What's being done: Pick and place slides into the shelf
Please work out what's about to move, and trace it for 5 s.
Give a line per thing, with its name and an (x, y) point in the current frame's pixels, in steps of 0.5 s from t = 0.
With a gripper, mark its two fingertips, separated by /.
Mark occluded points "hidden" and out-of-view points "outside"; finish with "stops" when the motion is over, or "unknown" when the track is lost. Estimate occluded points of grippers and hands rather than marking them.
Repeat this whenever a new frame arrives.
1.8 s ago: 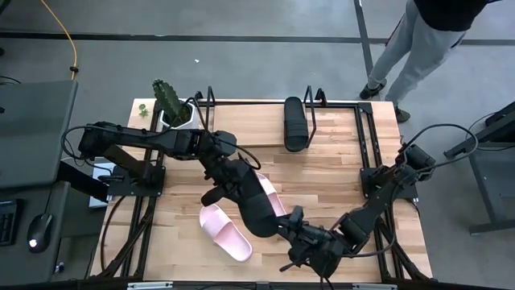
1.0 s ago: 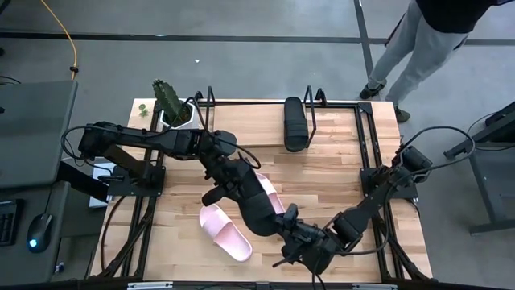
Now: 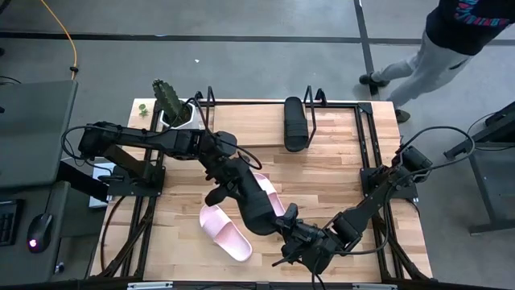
black slide sandal: (253, 198) (257, 195) (262, 184) (264, 170) (262, 158) (272, 136) (274, 127) (274, 122) stops
robot's left gripper: (248, 199)/(246, 202) (252, 189)/(249, 197) (253, 169)/(250, 177) (248, 157)/(243, 168) (238, 154)/(233, 165) stops
robot's right gripper: (268, 222)/(267, 221) (269, 218)/(269, 217) (272, 206)/(271, 205) (271, 189)/(271, 188) (268, 173)/(268, 172) (277, 150)/(277, 149) (278, 141)/(278, 140) (278, 133)/(278, 132) (275, 130)/(275, 129) stops

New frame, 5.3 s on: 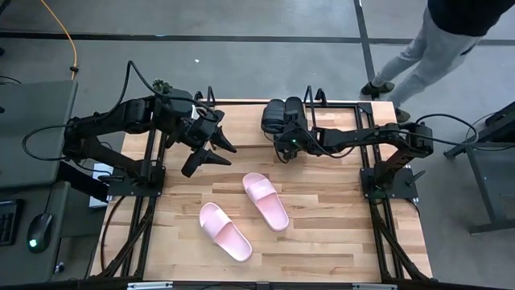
robot's right gripper: (277, 130)/(277, 129) (277, 132)/(277, 132) (277, 134)/(277, 133) (278, 136)/(278, 133) (278, 138)/(278, 135) (278, 141)/(278, 133) (277, 146)/(277, 137) (280, 151)/(279, 137) (285, 153)/(284, 140) (286, 157)/(285, 143) (284, 164)/(284, 150)

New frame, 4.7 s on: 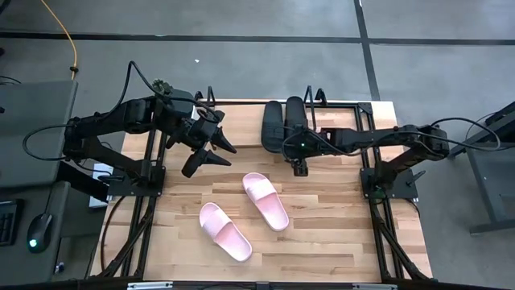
robot's left gripper: (235, 154)/(231, 164) (236, 154)/(231, 164) (236, 154)/(231, 164) (237, 152)/(232, 163) (241, 147)/(237, 158) (253, 175)/(248, 186) (247, 213)/(239, 225) (243, 225)/(236, 236) (249, 229)/(243, 240) (253, 227)/(248, 238) (254, 219)/(250, 230)
robot's right gripper: (285, 160)/(285, 146) (284, 164)/(283, 150) (282, 163)/(282, 149) (281, 164)/(281, 150) (279, 171)/(277, 156) (276, 177)/(274, 162) (280, 185)/(278, 170) (279, 190)/(277, 174) (278, 195)/(276, 180) stops

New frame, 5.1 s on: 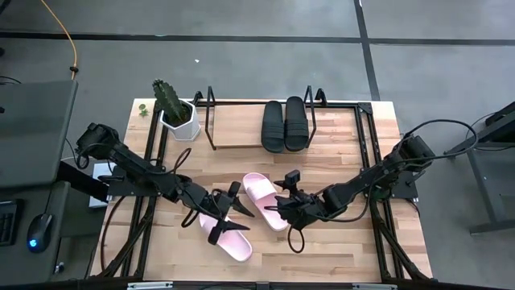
pink slide sandal: (266, 201) (266, 201) (266, 201) (266, 201) (266, 201) (266, 201) (266, 201) (266, 196) (270, 188) (274, 177) (276, 164)
robot's right gripper: (275, 196)/(274, 183) (272, 197)/(271, 185) (270, 199)/(268, 187) (268, 197)/(266, 185) (264, 195)/(263, 185) (264, 192)/(264, 190) (264, 190)/(264, 189) (265, 185)/(265, 185) (270, 179)/(270, 179) (275, 170)/(275, 170) (278, 156)/(278, 156)

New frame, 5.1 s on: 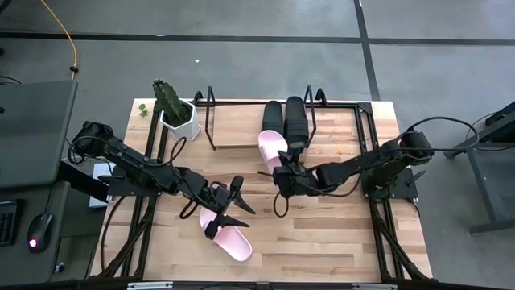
pink slide sandal: (277, 160) (280, 144) (279, 131) (280, 123) (275, 119) (270, 115) (261, 114) (257, 115) (253, 116) stops
robot's left gripper: (255, 216)/(250, 227) (254, 218)/(248, 229) (254, 218)/(248, 229) (254, 218)/(249, 229) (255, 218)/(249, 229) (255, 218)/(249, 229) (254, 218)/(249, 229) (254, 219)/(248, 230) (245, 218)/(237, 229) (228, 233)/(219, 244) (227, 235)/(218, 246)
robot's right gripper: (278, 152)/(278, 152) (282, 135)/(282, 135) (282, 119)/(282, 119) (285, 110)/(285, 110) (278, 108)/(278, 108) (276, 104)/(276, 104) (264, 102)/(264, 102) (261, 103)/(261, 103) (255, 105)/(255, 105) stops

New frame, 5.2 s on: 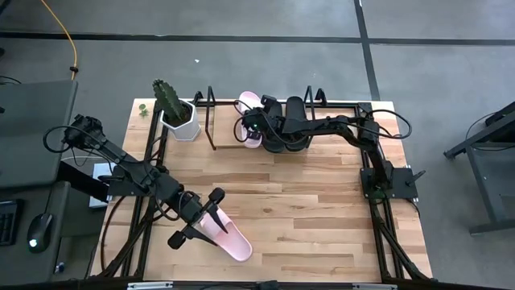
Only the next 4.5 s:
robot's left gripper: (227, 235)/(218, 246) (228, 235)/(218, 246) (228, 235)/(218, 246) (230, 230)/(222, 242) (233, 226)/(226, 237) (236, 219)/(230, 231) (237, 208)/(233, 220) (227, 199)/(224, 211) (224, 196)/(222, 208) (221, 193)/(220, 204)
robot's right gripper: (254, 109)/(254, 109) (257, 111)/(257, 111) (256, 112)/(256, 112) (255, 114)/(256, 111) (251, 117)/(252, 112) (252, 123)/(253, 118) (249, 127)/(250, 122) (257, 136)/(259, 130) (256, 153)/(257, 147) (256, 173)/(256, 166)

